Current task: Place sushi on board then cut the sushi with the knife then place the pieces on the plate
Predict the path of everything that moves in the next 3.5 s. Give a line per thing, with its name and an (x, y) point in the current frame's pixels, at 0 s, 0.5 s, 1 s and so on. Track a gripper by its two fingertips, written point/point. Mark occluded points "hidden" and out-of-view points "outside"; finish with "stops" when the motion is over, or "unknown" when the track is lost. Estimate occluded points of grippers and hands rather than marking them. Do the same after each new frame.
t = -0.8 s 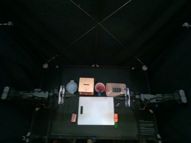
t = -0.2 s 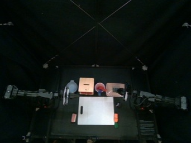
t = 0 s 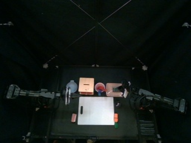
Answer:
dark green toy sushi roll: (117, 90) (117, 90) (117, 90) (117, 90) (117, 90) (116, 90) (113, 95) (109, 101)
right gripper: (115, 91)/(115, 93) (115, 88)/(114, 93) (116, 86)/(114, 93) (116, 87)/(115, 93) (116, 88)/(116, 92) (116, 88)/(115, 92) (114, 93)/(112, 96) (108, 99)/(109, 103)

